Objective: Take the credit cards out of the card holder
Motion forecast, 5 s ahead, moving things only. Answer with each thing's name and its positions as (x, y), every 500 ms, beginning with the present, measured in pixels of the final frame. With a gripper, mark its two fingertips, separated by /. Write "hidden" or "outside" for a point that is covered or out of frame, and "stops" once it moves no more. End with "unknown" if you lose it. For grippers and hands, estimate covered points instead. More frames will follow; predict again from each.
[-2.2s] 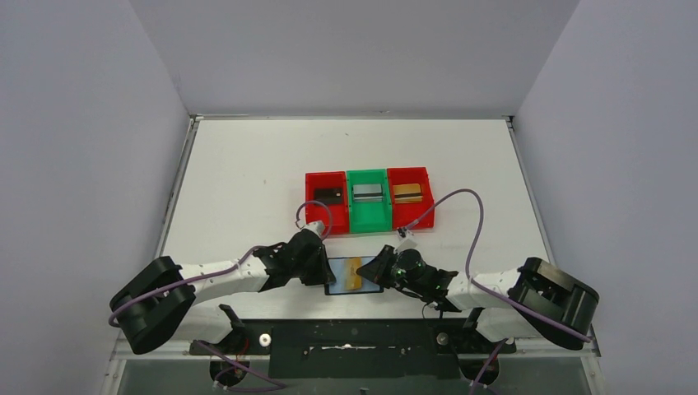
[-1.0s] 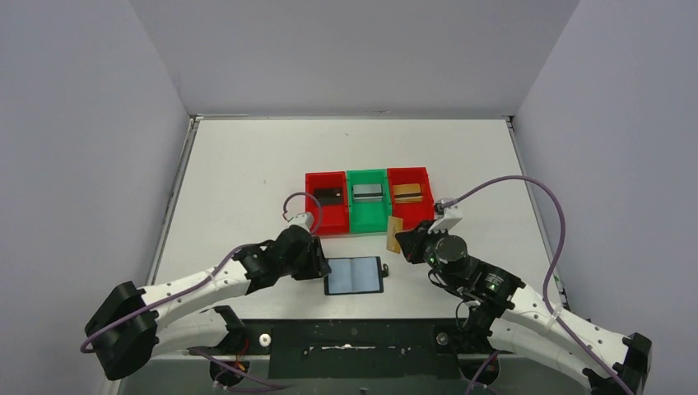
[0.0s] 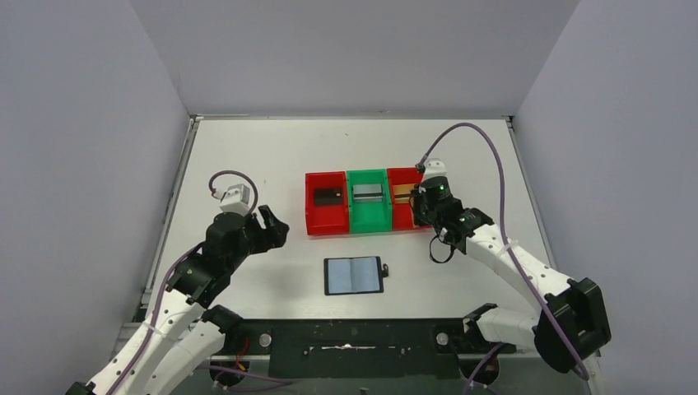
gold credit card: (414, 208) (398, 206) (399, 204) (400, 200) hidden hidden hidden (402, 196) hidden (404, 196) (404, 196)
robot's right gripper: (414, 210)/(414, 210) (396, 209)/(396, 209) (400, 195)/(400, 195) (401, 192)/(401, 192) (402, 196)/(402, 196) (402, 201)/(402, 201) (401, 188)/(401, 188) (401, 186)/(402, 186) (401, 193)/(402, 186) (401, 179)/(415, 162) (363, 237)/(386, 238)

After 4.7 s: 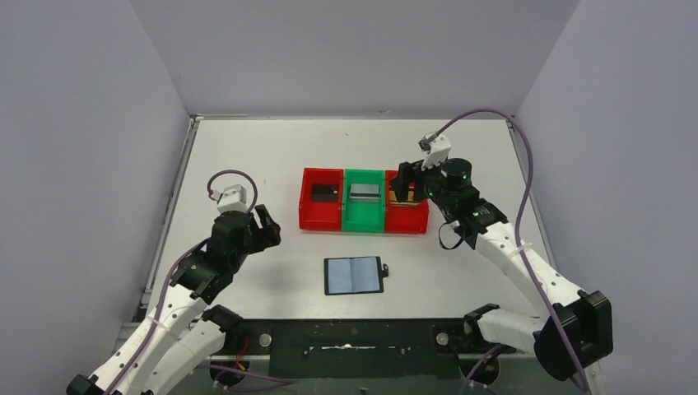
robot's right gripper: (390, 181)/(412, 174) (355, 252)/(379, 254) (325, 267)/(351, 266) (328, 273)/(352, 271) (331, 272)/(344, 271) (335, 271)/(344, 271) (332, 270)/(350, 270) (328, 271)/(349, 270) (332, 275)/(348, 274) (339, 273)/(346, 273) (336, 270)/(352, 270)

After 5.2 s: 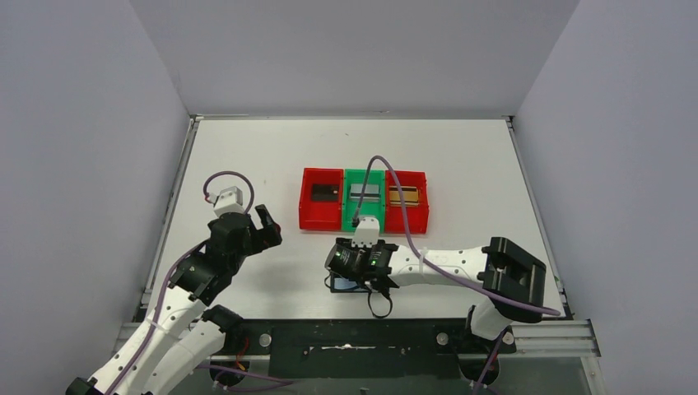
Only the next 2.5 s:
robot's left gripper: (249, 235)/(278, 226) (250, 235)/(278, 227) (250, 236)/(279, 227) (250, 236)/(279, 227) (238, 217)/(268, 204) (206, 223)/(238, 207)
robot's right gripper: (342, 266)/(364, 267) (358, 275)/(384, 277) (362, 274)/(377, 275) (344, 256)/(373, 257) (413, 192)/(447, 203) (442, 205)/(475, 217)

